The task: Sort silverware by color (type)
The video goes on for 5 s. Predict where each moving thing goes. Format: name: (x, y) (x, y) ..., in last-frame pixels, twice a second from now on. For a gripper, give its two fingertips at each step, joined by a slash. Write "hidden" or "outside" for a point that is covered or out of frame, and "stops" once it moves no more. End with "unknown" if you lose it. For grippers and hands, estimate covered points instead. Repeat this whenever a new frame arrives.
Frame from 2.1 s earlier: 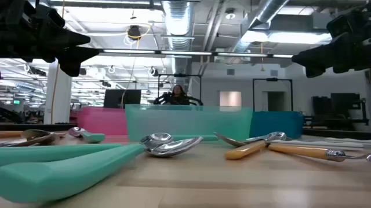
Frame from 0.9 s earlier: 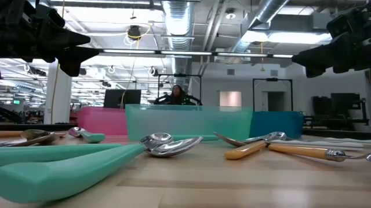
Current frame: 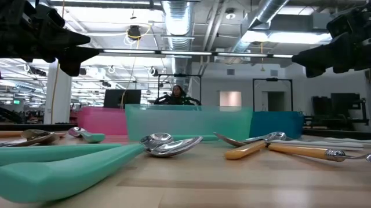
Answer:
robot's left gripper: (98, 53)/(90, 43) (101, 55)/(97, 46) (101, 51)/(98, 41) (93, 27)/(89, 13) (85, 23)/(83, 10) (87, 26)/(84, 14) (86, 28)/(83, 16) stops
robot's right gripper: (299, 58)/(293, 61) (297, 38)/(292, 46) (294, 36)/(289, 44) (291, 20)/(288, 28) (316, 73)/(315, 78) (325, 102)/(319, 104) (327, 123)/(319, 120) (325, 141)/(317, 138) (332, 151)/(326, 148) (333, 151)/(332, 151) (327, 145)/(326, 145)

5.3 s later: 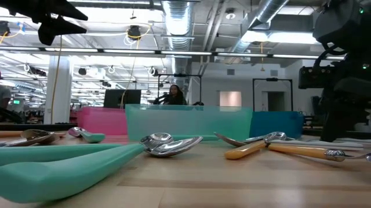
white-handled utensil: (328, 141) (318, 126) (281, 61) (259, 61) (260, 86) (253, 104) hidden hidden hidden hidden hidden
robot's left gripper: (86, 33)/(88, 22) (85, 40)/(87, 32) stops
robot's right gripper: (327, 145)/(326, 145) (303, 126)/(303, 126) (264, 56)/(264, 57) (246, 61)/(246, 61) (250, 89)/(251, 89) (246, 107)/(246, 107) (245, 115)/(246, 116) (250, 124)/(251, 124) (249, 128)/(249, 128) (251, 133)/(253, 133) (251, 136)/(252, 137)

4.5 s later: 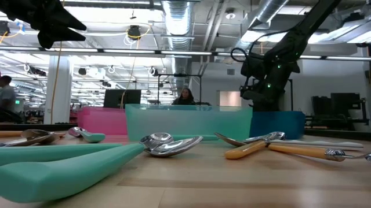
robot's left gripper: (85, 40)/(86, 32) (85, 40)/(86, 32) (85, 41)/(86, 32) (85, 41)/(86, 32) (85, 41)/(86, 32) (91, 56)/(92, 46) (82, 91)/(85, 85) (93, 82)/(83, 77) (94, 109)/(79, 113) (97, 121)/(78, 126) (103, 121)/(85, 125)
robot's right gripper: (251, 133)/(253, 133) (251, 136)/(252, 137) (249, 136)/(252, 137) (245, 123)/(249, 125) (238, 82)/(241, 87) (236, 66)/(238, 72) (236, 64)/(238, 71) (236, 64)/(238, 71) (236, 64)/(238, 71) (236, 64)/(238, 71) (239, 67)/(240, 73)

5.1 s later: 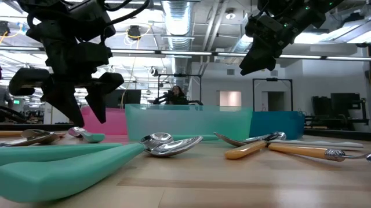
green-handled spoon: (86, 135) (86, 135) (83, 136) (80, 134) (88, 117) (98, 90) (116, 72) (125, 68) (130, 68) (136, 64) (138, 62)
wooden-handled spoon: (24, 135) (24, 135) (24, 135) (32, 136) stops
robot's left gripper: (102, 121)/(83, 125) (97, 133)/(77, 138) (89, 143)/(76, 146) (84, 143)/(80, 143) (92, 119)/(89, 119) (103, 93)/(100, 93) (123, 71)/(121, 71) (133, 70)/(131, 71) (136, 70)/(134, 70) (145, 65)/(143, 65) (149, 62)/(147, 62)
robot's right gripper: (239, 68)/(241, 74) (239, 67)/(241, 74) (239, 67)/(241, 73) (239, 67)/(241, 73) (239, 67)/(240, 73) (238, 65)/(239, 72) (227, 39)/(226, 48) (203, 22)/(204, 28) (173, 39)/(176, 43) (163, 60)/(166, 62) (161, 60)/(165, 61)

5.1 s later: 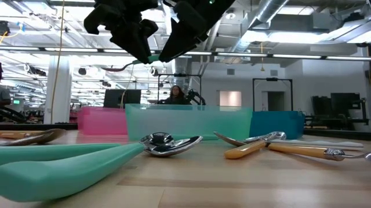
green-handled spoon: (138, 62) (139, 62) (139, 62) (137, 65) (167, 62) (179, 82) hidden hidden hidden hidden hidden
robot's left gripper: (149, 62)/(147, 62) (150, 61)/(148, 62) (151, 61)/(148, 61) (148, 36)/(140, 36) outside outside outside outside outside stops
robot's right gripper: (161, 61)/(165, 61) (163, 61)/(165, 61) (164, 62)/(166, 62) (166, 64)/(168, 64) (198, 53)/(200, 54) (201, 79)/(204, 81) (197, 107)/(199, 108) (197, 108)/(199, 109) (193, 109)/(195, 110) (194, 119)/(197, 120) (197, 127)/(200, 128)

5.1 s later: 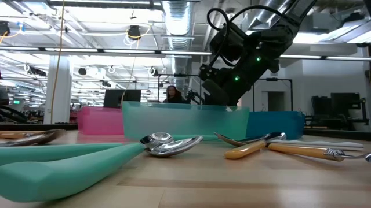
wooden-handled spoon: (32, 136) (32, 136) (32, 136) (32, 136) (32, 136) (32, 136) (32, 136) (33, 136) (41, 130) (73, 98) (105, 67)
robot's left gripper: outside outside outside (79, 31)/(59, 22) (52, 91)/(31, 89) (48, 112)/(26, 112) (52, 125)/(32, 127) (39, 146)/(15, 151) (31, 144)/(29, 145) (63, 121)/(62, 121) (107, 73)/(107, 73)
robot's right gripper: (197, 127)/(200, 128) (196, 127)/(199, 128) (189, 60)/(191, 64) (210, 12)/(210, 19) (204, 27)/(203, 34) (201, 35)/(201, 41) (201, 35)/(201, 41) (202, 34)/(201, 40) (200, 33)/(200, 39) (199, 31)/(199, 38) (196, 33)/(198, 39)

